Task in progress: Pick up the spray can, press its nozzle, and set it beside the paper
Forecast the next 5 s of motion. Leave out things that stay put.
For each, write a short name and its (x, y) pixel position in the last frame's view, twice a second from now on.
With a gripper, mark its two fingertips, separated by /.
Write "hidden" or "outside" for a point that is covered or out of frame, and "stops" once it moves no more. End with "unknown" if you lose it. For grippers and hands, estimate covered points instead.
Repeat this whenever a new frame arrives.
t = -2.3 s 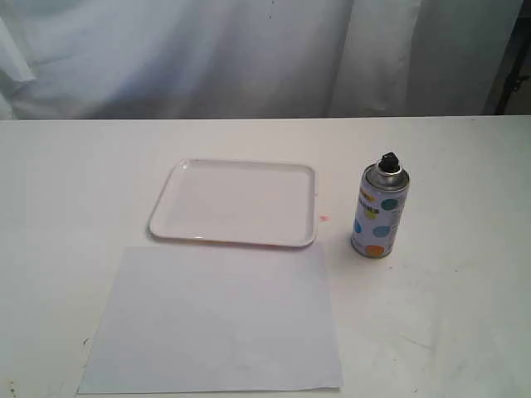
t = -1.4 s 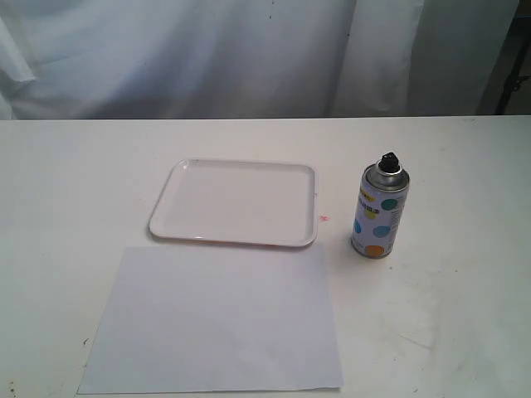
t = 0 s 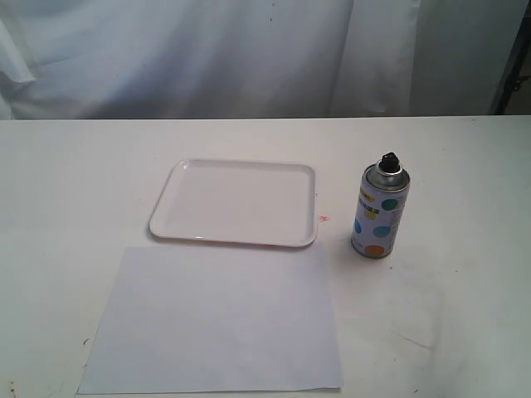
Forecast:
spray can with colored dots: (379, 210) (379, 210) (379, 210) (379, 210) (379, 210) (379, 210) (379, 210) (379, 210) (379, 210) (380, 208) (386, 180)
robot's right gripper: outside (516, 84)/(516, 84) (462, 149)/(462, 149) (432, 202)/(432, 202) (420, 216)/(420, 216) (389, 234)/(431, 213) (386, 229)/(433, 201) (366, 227)/(406, 204) (357, 213)/(393, 194) (347, 212)/(371, 198) (351, 186)/(378, 170)

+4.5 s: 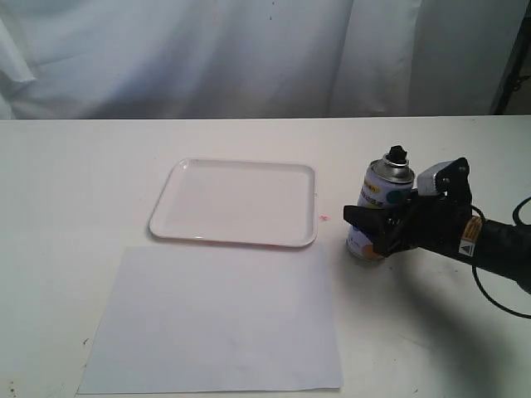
spray can with colored dots: (380, 208) (386, 180) (337, 189) (290, 202) (263, 229) (266, 234) (270, 244) (269, 248) (267, 251) (266, 252) (274, 260)
robot's left gripper: outside outside outside outside outside outside outside outside outside (1, 126)/(1, 126) (80, 191)/(80, 191)
robot's right gripper: (347, 212)/(371, 198) (351, 186)/(378, 170) (315, 175)/(347, 147) (264, 223)/(294, 181) (248, 266)/(269, 216) (268, 257)/(283, 209) (272, 267)/(285, 218) (266, 271)/(281, 223) (264, 273)/(280, 225) (262, 275)/(279, 227) (275, 283)/(282, 232)

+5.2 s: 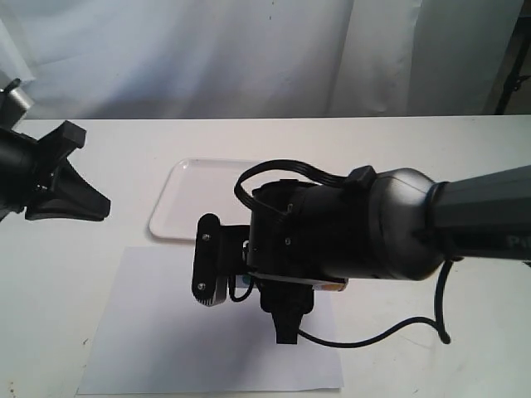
spray can with colored dots: (280, 265) (278, 261) (278, 265) (275, 266) (274, 265) (274, 266) (275, 266) (275, 267) (265, 255) (257, 226) (259, 169)
robot's left gripper: (107, 212)/(107, 212) (151, 235)/(151, 235) (176, 247)/(176, 247) (186, 250)/(186, 250) (188, 247)/(188, 247) (200, 251)/(200, 251) (200, 253)/(200, 253) (189, 255)/(189, 255) (81, 193)/(81, 193) outside outside
robot's right gripper: (286, 289)/(288, 239) (282, 281)/(285, 231) (283, 291)/(292, 243) (276, 290)/(286, 242) (276, 291)/(285, 242) (277, 293)/(286, 244) (277, 293)/(286, 244) (276, 293)/(286, 245) (274, 287)/(290, 241) (236, 268)/(260, 225) (236, 187)/(272, 159)

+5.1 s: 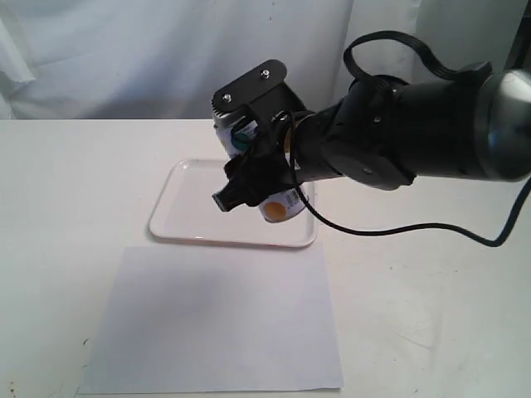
spray can with colored dots: (259, 162) (261, 113) (263, 65) (283, 68) (274, 126) (267, 150) (268, 155) (269, 161) stops
robot's right gripper: (235, 178)/(272, 152) (199, 149)/(238, 124) (213, 82)/(253, 61) (254, 78)/(288, 63) (243, 129)/(271, 114) (244, 163)/(268, 144) (245, 168)/(269, 150) (241, 167)/(272, 146) (234, 147)/(266, 125) (236, 49)/(266, 36) outside

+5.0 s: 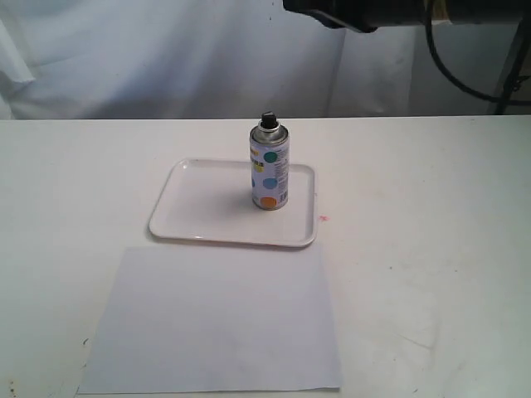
robot's right gripper: outside (365, 3)/(365, 3) outside outside outside outside outside outside outside outside outside

